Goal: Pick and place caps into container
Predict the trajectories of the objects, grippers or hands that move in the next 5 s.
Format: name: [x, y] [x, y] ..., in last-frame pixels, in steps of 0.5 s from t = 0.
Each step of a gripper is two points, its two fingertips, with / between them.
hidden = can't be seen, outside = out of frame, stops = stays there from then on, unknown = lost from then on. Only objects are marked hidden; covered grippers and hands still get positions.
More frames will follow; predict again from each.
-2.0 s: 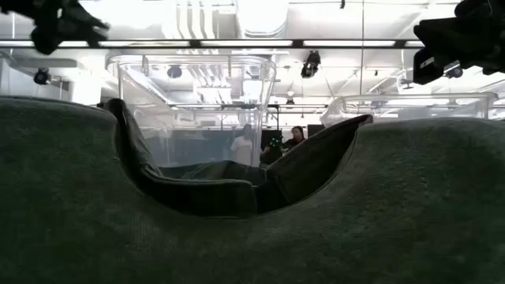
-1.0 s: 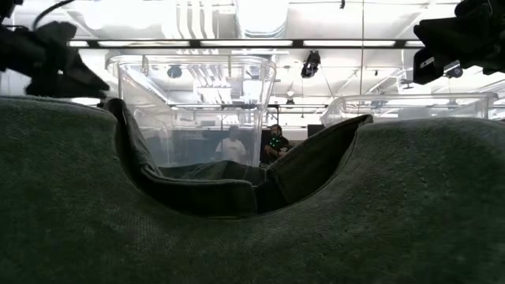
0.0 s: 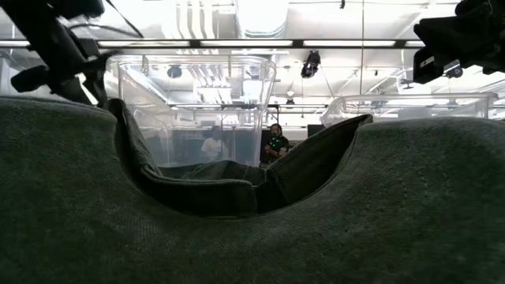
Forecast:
robot's left gripper: [94, 116]/[104, 114] [101, 150]/[112, 148] [105, 156]/[116, 154] [94, 150]/[105, 150] [92, 166]/[103, 166] [94, 174]/[105, 174] [94, 167]/[105, 166] [107, 174]/[118, 171] [111, 173]/[112, 173] [131, 88]/[131, 88] outside

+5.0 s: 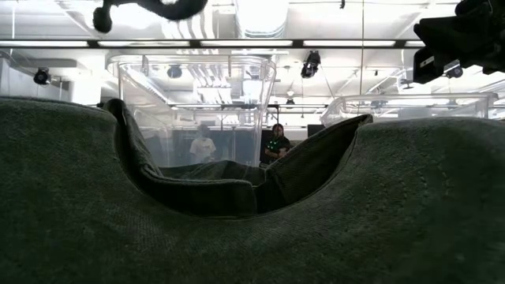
dark cap: [156, 2] hidden hidden hidden hidden hidden [217, 39] [215, 51] [214, 83] [215, 89] [216, 90]
robot's left gripper: outside outside outside outside outside [167, 7]/[167, 7] [190, 36]/[190, 36] [183, 45]/[183, 45] [182, 73]/[182, 73] stops

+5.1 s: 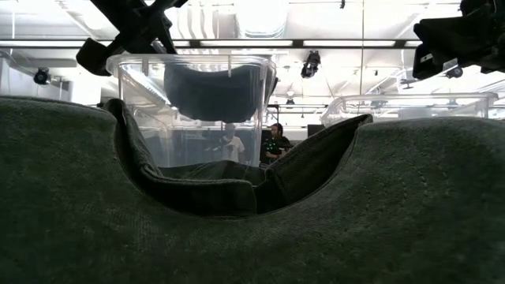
dark cap: [216, 90] [217, 92] [217, 92] [207, 106] [197, 121] [189, 138] [189, 148] stops
clear plastic container: [193, 118] [193, 118] [193, 118] [197, 118] [201, 117] stops
robot's left gripper: [180, 73]/[183, 70] [180, 73]/[183, 71] [180, 73]/[183, 71] [173, 79]/[187, 67] [176, 62]/[190, 49] [155, 56]/[170, 44] outside outside outside outside outside

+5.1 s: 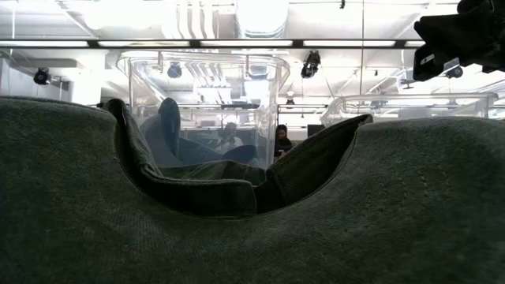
robot's left gripper: outside outside outside outside outside outside outside outside outside outside [198, 42]/[198, 42]

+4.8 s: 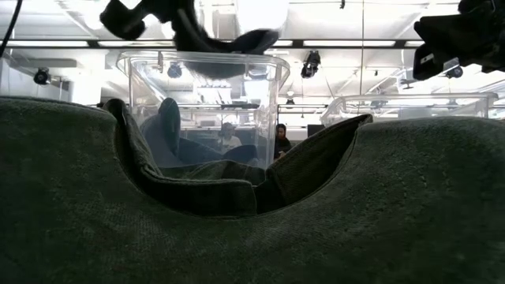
dark gray cap: [219, 47] [217, 63] [211, 88] [212, 93] [216, 91] [213, 100] [198, 129] [198, 130] [197, 134] stops
robot's left gripper: [199, 44]/[199, 44] [194, 56]/[195, 55] [180, 80]/[181, 80] [182, 81]/[185, 80] [190, 80]/[193, 78] [187, 81]/[200, 75] [174, 51]/[190, 43] [206, 30]/[218, 19] [180, 91]/[193, 87] [181, 118]/[193, 116] [218, 41]/[230, 33]

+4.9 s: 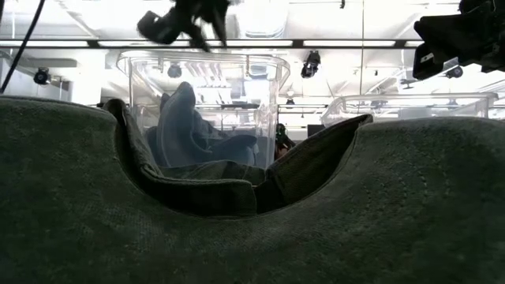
robot's left gripper: [212, 57]/[224, 49] outside outside outside outside [120, 40]/[128, 30] [113, 61]/[121, 51] stops
robot's right gripper: [420, 22]/[417, 25] [420, 22]/[417, 25] [422, 19]/[419, 22] outside outside outside outside outside outside outside outside

